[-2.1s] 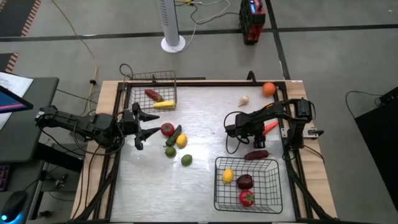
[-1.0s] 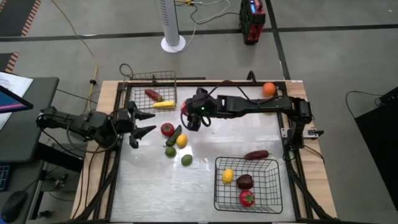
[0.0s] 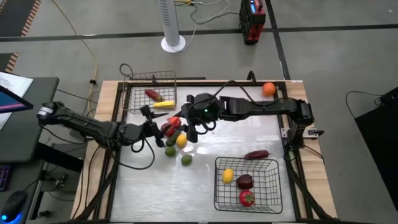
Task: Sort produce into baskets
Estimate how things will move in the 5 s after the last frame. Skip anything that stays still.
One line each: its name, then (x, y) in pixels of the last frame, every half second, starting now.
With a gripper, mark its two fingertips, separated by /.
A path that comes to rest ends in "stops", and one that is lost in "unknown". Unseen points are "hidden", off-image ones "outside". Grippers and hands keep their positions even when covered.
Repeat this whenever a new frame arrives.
orange carrot: (174, 123) (173, 123) (167, 115) (157, 103) (147, 90) (147, 85) (153, 87) (159, 88) stops
robot's left gripper: (169, 114)/(173, 123) (171, 117)/(173, 121) (171, 118)/(172, 120) (159, 105)/(160, 106) (142, 94)/(144, 95) (137, 89)/(143, 92) (146, 95)/(152, 99) (160, 110)/(164, 117) (164, 118)/(167, 126) stops
robot's right gripper: (174, 128)/(174, 117) (172, 130)/(172, 118) (175, 130)/(176, 116) (191, 131)/(194, 114) (198, 144)/(200, 126) (206, 143)/(209, 125) (214, 135)/(217, 118) (218, 126)/(222, 109) (247, 133)/(252, 119) (268, 142)/(271, 129) (275, 148)/(275, 134)

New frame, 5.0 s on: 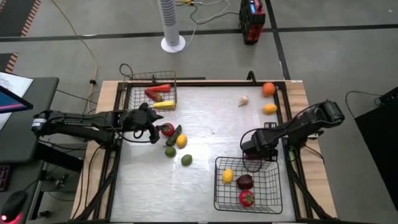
black wire basket: (248, 185) (246, 180) (242, 173) (243, 177) (242, 177) (242, 175) (242, 175) (243, 179) (245, 185) stops
yellow lemon: (228, 176) (226, 171) (224, 163) (227, 164) (227, 164) (227, 162) (226, 162) (226, 168) (225, 175) stops
dark red apple: (244, 182) (243, 177) (240, 170) (241, 174) (241, 174) (241, 173) (241, 172) (241, 176) (242, 181) stops
red tomato: (247, 198) (246, 193) (240, 185) (239, 189) (239, 190) (238, 187) (239, 187) (241, 191) (244, 197) stops
robot's right gripper: (275, 148)/(275, 134) (272, 142)/(275, 130) (269, 141)/(271, 128) (269, 145)/(268, 132) (272, 135)/(276, 123) (238, 122)/(245, 112) (223, 135)/(228, 124) (221, 147)/(223, 135) (225, 158)/(227, 145) (239, 153)/(242, 141) (243, 158)/(244, 148)

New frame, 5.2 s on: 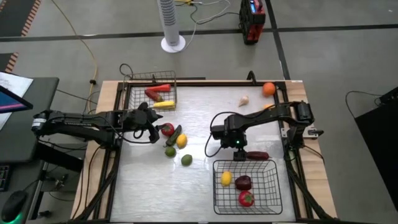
purple sweet potato: (256, 156) (256, 156) (256, 156) (256, 156) (256, 155) (257, 154) (257, 153) (256, 151) (257, 149) hidden (200, 121)
black wire basket: (247, 187) (247, 187) (247, 187) (247, 187) (248, 191) (250, 199) stops
yellow lemon: (226, 179) (226, 179) (226, 179) (226, 179) (227, 182) (228, 190) stops
dark red apple: (243, 183) (243, 183) (243, 183) (243, 183) (244, 186) (246, 195) stops
red tomato: (246, 198) (246, 198) (246, 198) (246, 198) (247, 202) (250, 211) stops
robot's left gripper: (163, 117)/(166, 125) (163, 117)/(166, 125) (163, 117)/(166, 125) (163, 118)/(166, 125) (163, 117)/(166, 125) (163, 117)/(166, 125) (163, 117)/(166, 124) (163, 117)/(166, 124) (163, 117)/(166, 124) (171, 111)/(174, 119) (181, 112)/(184, 120)
robot's right gripper: (243, 158)/(244, 147) (252, 154)/(254, 143) (255, 157)/(258, 146) (256, 156)/(258, 145) (256, 158)/(259, 148) (255, 156)/(259, 146) (254, 150)/(258, 139) (250, 147)/(256, 138) (248, 146)/(252, 139) (227, 131)/(229, 127) (196, 118)/(198, 113)

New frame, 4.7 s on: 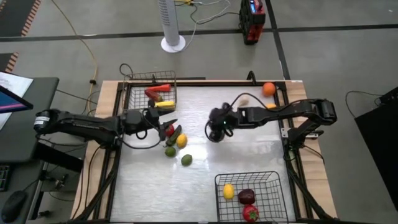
purple sweet potato: hidden (200, 121) (195, 122) (190, 123) (180, 115) (163, 96) (159, 91) (159, 97) (159, 100) stops
yellow lemon: (228, 192) (228, 192) (228, 192) (228, 192) (228, 192) (228, 192) (228, 192) (228, 192) (229, 186) stops
robot's left gripper: (175, 111)/(178, 119) (187, 114)/(190, 122) (197, 119)/(200, 127) (197, 120)/(199, 125) (179, 107)/(182, 112) (163, 89)/(167, 93) (158, 86)/(164, 90) (157, 85)/(166, 91) (155, 84)/(164, 90) (155, 86)/(164, 93) (162, 93)/(168, 101)
robot's right gripper: (208, 125)/(210, 120) (193, 118)/(195, 112) (189, 120)/(190, 114) (188, 123)/(190, 113) (202, 118)/(208, 104) (209, 144)/(212, 129) (223, 167)/(223, 153) (234, 179)/(234, 165) (241, 171)/(243, 157) (235, 170)/(236, 156) (233, 146)/(235, 132)

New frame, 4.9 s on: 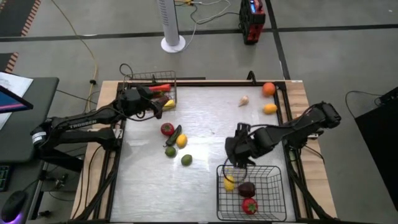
garlic bulb: (244, 101) hidden hidden hidden hidden (242, 100) (238, 101) (233, 101) (227, 108) (221, 116) (215, 123)
robot's left gripper: (161, 93)/(168, 100) (162, 95)/(169, 102) (162, 96)/(168, 104) (160, 99)/(166, 107) (160, 99)/(166, 107) (160, 100)/(167, 107) (160, 99)/(167, 107) (160, 100)/(167, 107) (160, 100)/(167, 107) (160, 100)/(167, 107) (172, 115)/(173, 125)
robot's right gripper: (233, 151)/(235, 137) (235, 122)/(241, 111) (233, 109)/(242, 102) (240, 107)/(250, 102) (241, 100)/(252, 98) (237, 100)/(248, 99) (233, 104)/(242, 101) (230, 108)/(235, 105) (229, 111)/(230, 110) (224, 122)/(225, 121) (221, 130)/(221, 129)

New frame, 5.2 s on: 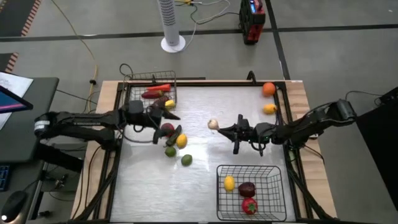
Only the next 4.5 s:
garlic bulb: (213, 125) (198, 133) (192, 129) (192, 130) (192, 130) (186, 122) (178, 111) hidden hidden (146, 106)
robot's left gripper: (181, 119)/(179, 131) (192, 121)/(191, 133) (197, 126)/(196, 139) (197, 125)/(196, 136) (197, 126)/(197, 134) (193, 123)/(193, 131) (163, 92)/(169, 96) (151, 85)/(159, 89) (170, 95)/(177, 104) (172, 123)/(176, 134)
robot's right gripper: (218, 131)/(218, 130) (203, 137)/(204, 136) (197, 135)/(198, 133) (197, 135)/(197, 134) (197, 137)/(198, 133) (202, 141)/(205, 129) (204, 142)/(207, 131) (204, 143)/(207, 133) (215, 134)/(218, 123) (224, 131)/(227, 119)

